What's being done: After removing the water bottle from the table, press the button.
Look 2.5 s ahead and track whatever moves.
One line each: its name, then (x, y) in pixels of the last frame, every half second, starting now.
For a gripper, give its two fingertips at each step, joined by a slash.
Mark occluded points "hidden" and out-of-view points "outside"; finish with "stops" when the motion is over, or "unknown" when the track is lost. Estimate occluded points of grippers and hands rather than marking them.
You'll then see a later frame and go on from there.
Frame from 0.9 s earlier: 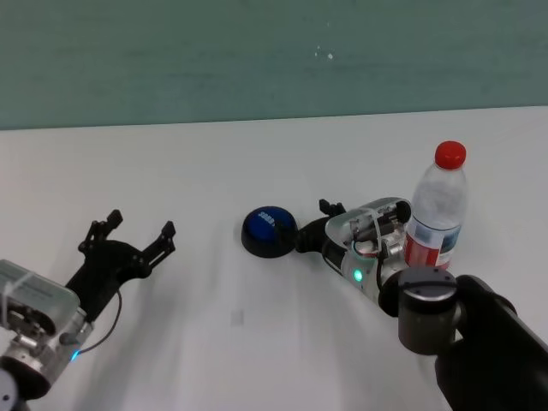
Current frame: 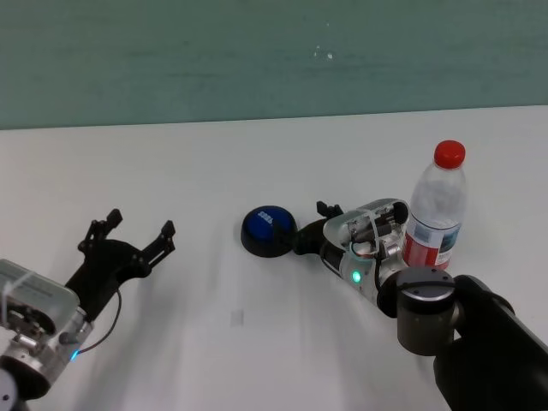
right gripper: (275, 224)/(320, 205) (273, 207)/(320, 189) (273, 196)/(321, 178) (278, 209)/(327, 187) (283, 221)/(333, 197) (286, 229)/(337, 202)

